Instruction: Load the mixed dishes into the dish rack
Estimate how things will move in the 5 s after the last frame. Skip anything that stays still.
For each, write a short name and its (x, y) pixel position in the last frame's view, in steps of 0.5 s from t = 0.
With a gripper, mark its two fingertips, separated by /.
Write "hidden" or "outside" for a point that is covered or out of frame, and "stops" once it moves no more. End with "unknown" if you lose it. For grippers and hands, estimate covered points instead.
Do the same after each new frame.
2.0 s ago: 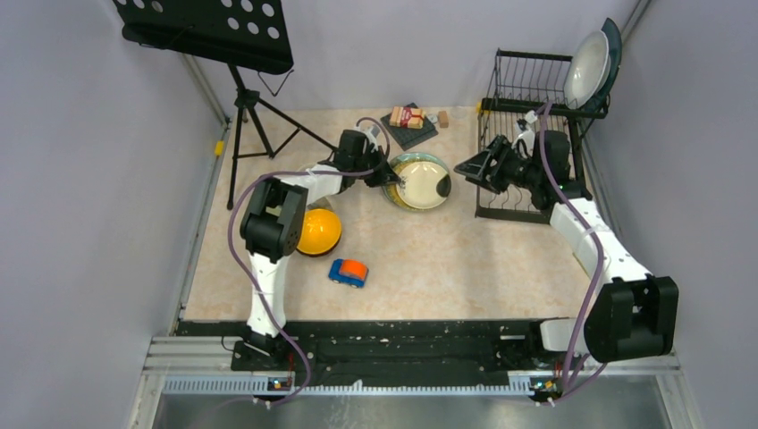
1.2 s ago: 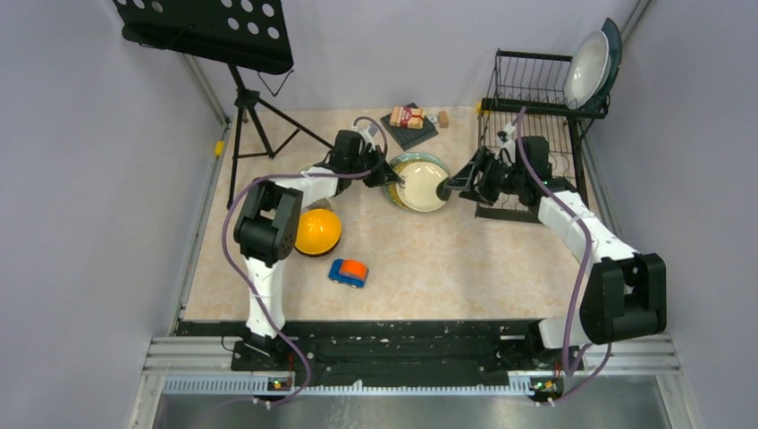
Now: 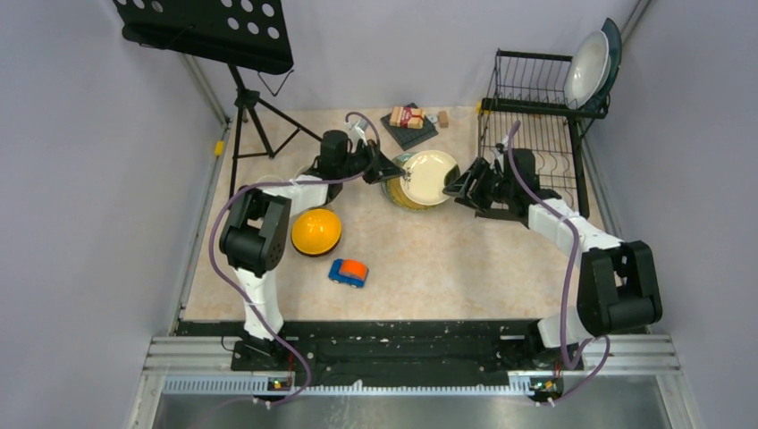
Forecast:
cream plate: (429, 178) (434, 176) (433, 176) (434, 175) (435, 173) (438, 171) (450, 160) (478, 120) (532, 63) hidden hidden
robot's left gripper: (404, 171)/(404, 171) (409, 170)/(409, 170) (415, 172)/(419, 169) (417, 172)/(417, 172) (420, 168)/(420, 168) (420, 166)/(421, 164) (406, 166)/(420, 162) (391, 155)/(411, 154) (372, 156)/(393, 155) (364, 155)/(386, 156) (361, 159)/(384, 161)
robot's right gripper: (444, 191)/(454, 198) (447, 186)/(448, 187) (448, 189)/(448, 189) (446, 186)/(449, 188) (449, 176)/(454, 180) (454, 174)/(455, 175) (466, 165)/(468, 166) (495, 123)/(498, 123) (548, 69)/(551, 69) (578, 60)/(581, 60) (592, 66)/(595, 66)

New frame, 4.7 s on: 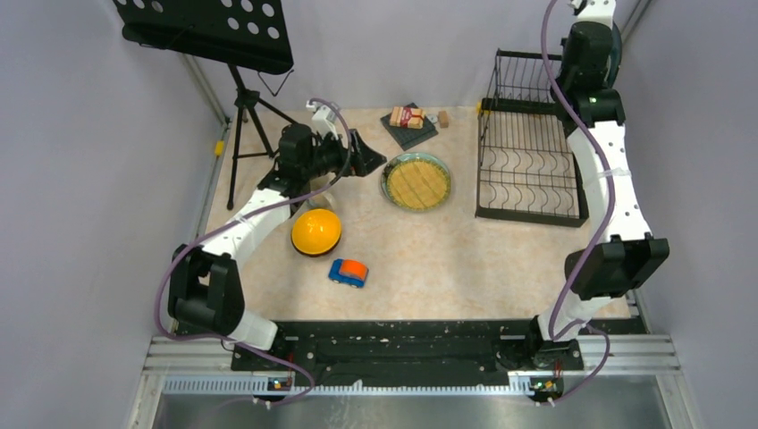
robot's right gripper: (590, 64)/(593, 64) (593, 69)/(596, 69) (591, 72)/(594, 71) (584, 77)/(586, 77) (582, 78)/(585, 78) (582, 79)/(584, 79) (572, 75)/(593, 75) (571, 72)/(586, 72) (573, 74)/(585, 74) (582, 74)/(585, 74) (589, 73)/(591, 73)

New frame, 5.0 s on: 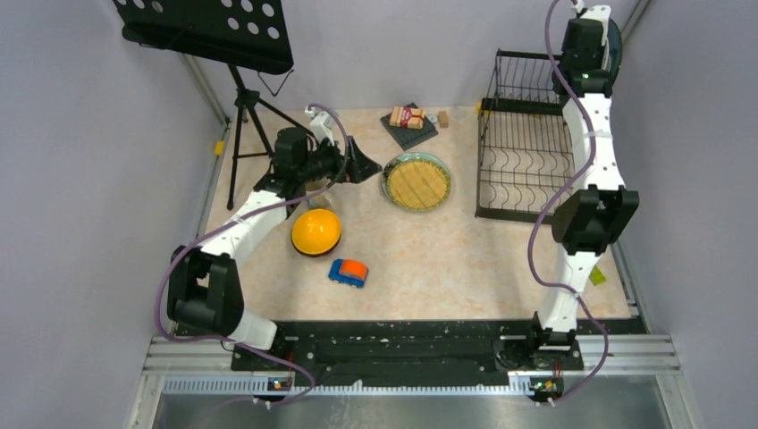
robot's left gripper: (359, 165)/(380, 166) (359, 168)/(380, 169) (359, 170)/(381, 170) (359, 170)/(381, 170) (357, 168)/(379, 168) (358, 169)/(380, 167) (359, 176)/(381, 172) (372, 172)/(393, 173) (384, 172)/(403, 172) (386, 178)/(403, 175) (388, 181)/(403, 178)
robot's right gripper: (589, 73)/(591, 73) (592, 67)/(594, 67) (581, 74)/(583, 74) (566, 72)/(585, 73) (571, 40)/(599, 42) (601, 48)/(633, 56) (550, 97)/(574, 105) (467, 139)/(481, 145) (455, 154)/(468, 161) (453, 161)/(466, 168) (452, 164)/(465, 171)

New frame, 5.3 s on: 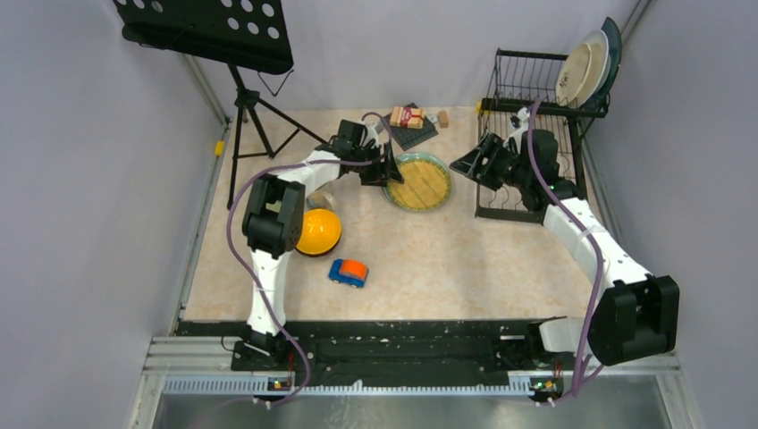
robot's left gripper: (387, 184)/(403, 181) (391, 187)/(406, 184) (396, 189)/(403, 187) (400, 190)/(402, 189) (402, 188)/(403, 187) (404, 181)/(405, 181) stops
robot's right gripper: (451, 165)/(464, 172) (451, 168)/(463, 174) (450, 169)/(462, 176) (450, 172)/(462, 180) (449, 174)/(462, 181) (449, 175)/(461, 183) (449, 175)/(461, 183) (445, 188)/(458, 196) (437, 209)/(454, 216) (435, 209)/(453, 217) (429, 207)/(447, 214)

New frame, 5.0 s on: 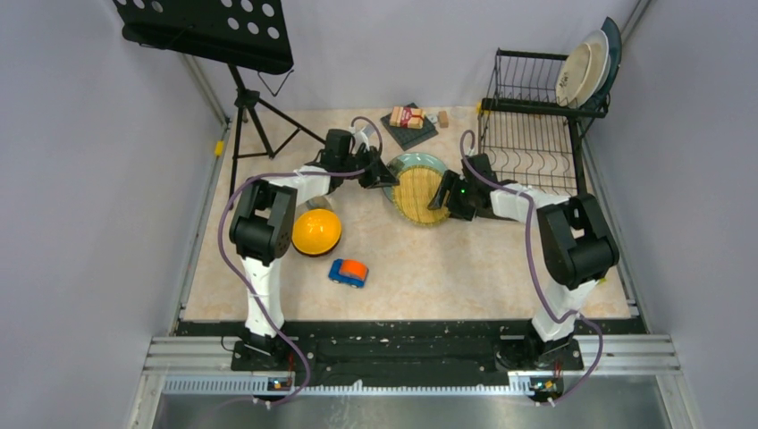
yellow woven plate: (422, 196) (420, 197) (420, 198) (421, 198) (422, 190) (419, 185) (415, 178) (419, 165) (423, 158) (426, 157) (428, 162)
robot's left gripper: (398, 182)/(399, 182) (397, 186)/(401, 184) (400, 191)/(405, 190) (403, 192)/(404, 192) (405, 185)/(406, 184) (401, 182)/(402, 181) (394, 172)/(394, 172) (398, 159)/(399, 159) (401, 151)/(401, 150) (405, 153)/(405, 152) (407, 158)/(407, 158)
robot's right gripper: (430, 207)/(447, 214) (429, 208)/(446, 215) (428, 208)/(446, 215) (428, 208)/(445, 215) (431, 200)/(449, 207) (434, 190)/(454, 199) (438, 181)/(456, 192) (440, 174)/(454, 186) (442, 166)/(450, 173) (442, 161)/(447, 165) (443, 166)/(446, 168)

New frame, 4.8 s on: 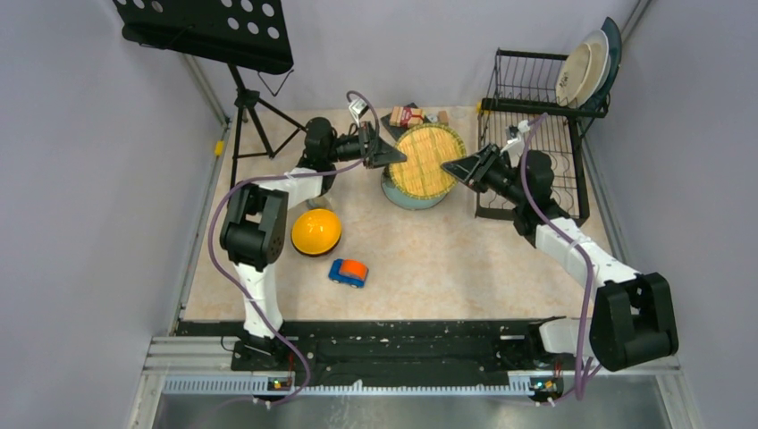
yellow woven plate: (428, 161) (428, 164) (439, 157) (455, 147) (487, 115) (541, 65) (574, 53) (583, 58) (574, 61) (567, 65) (561, 68)
robot's left gripper: (406, 157)/(406, 157) (407, 161)/(407, 160) (406, 166)/(409, 163) (395, 158)/(406, 156) (381, 145)/(399, 146) (379, 146)/(399, 147) (378, 151)/(397, 152) (378, 154)/(397, 155) stops
robot's right gripper: (443, 164)/(446, 166) (443, 171)/(445, 172) (445, 172)/(448, 173) (458, 168)/(460, 169) (498, 124)/(501, 125) (565, 64)/(570, 65) (586, 64)/(591, 65) (595, 60)/(600, 61) (586, 58)/(590, 58) (579, 62)/(583, 62) (572, 70)/(576, 71)

